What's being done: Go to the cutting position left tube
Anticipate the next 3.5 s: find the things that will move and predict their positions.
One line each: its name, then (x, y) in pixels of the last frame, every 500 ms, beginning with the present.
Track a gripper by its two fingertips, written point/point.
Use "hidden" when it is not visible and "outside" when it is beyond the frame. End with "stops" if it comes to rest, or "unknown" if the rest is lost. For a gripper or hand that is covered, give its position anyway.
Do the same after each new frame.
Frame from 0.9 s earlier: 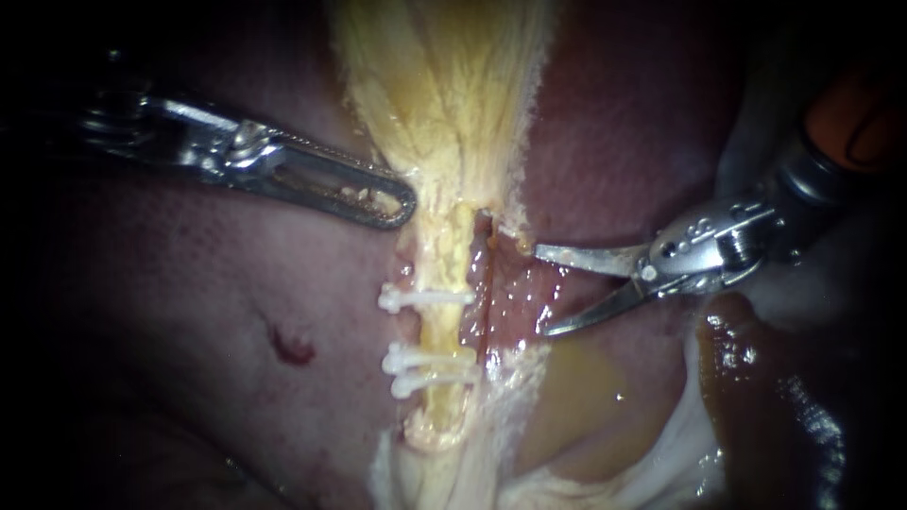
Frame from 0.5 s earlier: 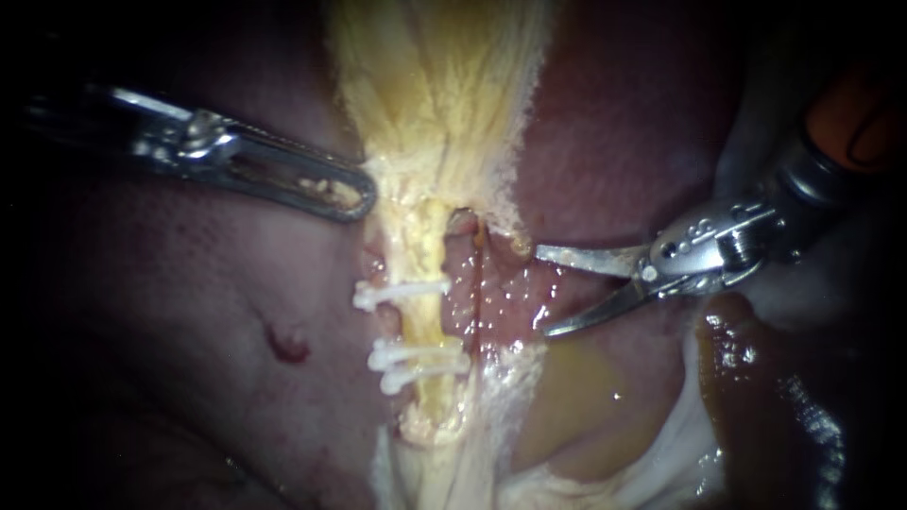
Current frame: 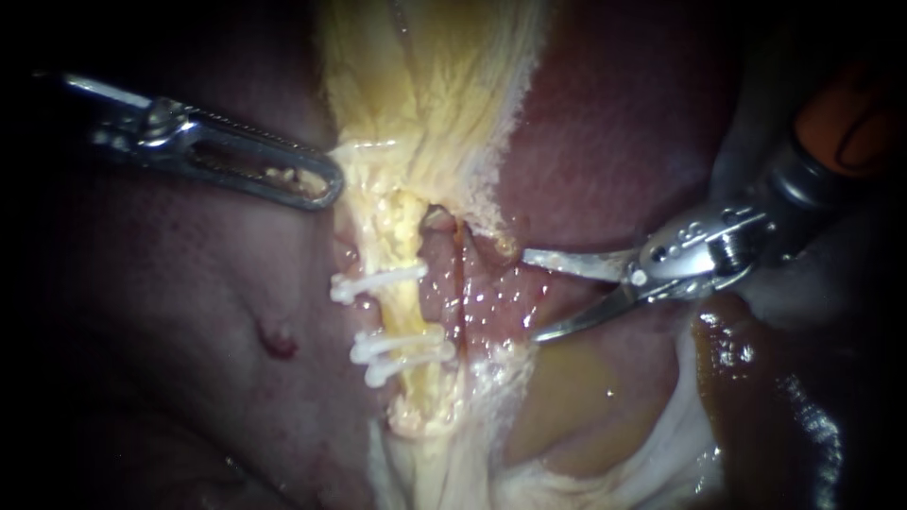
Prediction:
yellowish tube with white clips: (401, 307) (408, 313) (408, 313) (408, 313) (405, 315) (399, 317) (393, 321) (388, 324)
left gripper: (340, 177)/(336, 191) (353, 184)/(349, 198) (354, 185)/(350, 199) (355, 186)/(351, 200) stops
right gripper: (523, 256)/(533, 339) (451, 278)/(452, 357) (431, 287)/(426, 361) (410, 296)/(400, 365) (384, 309)/(368, 369) (342, 310)/(333, 366) (309, 309)/(316, 373) (299, 318)/(308, 384)

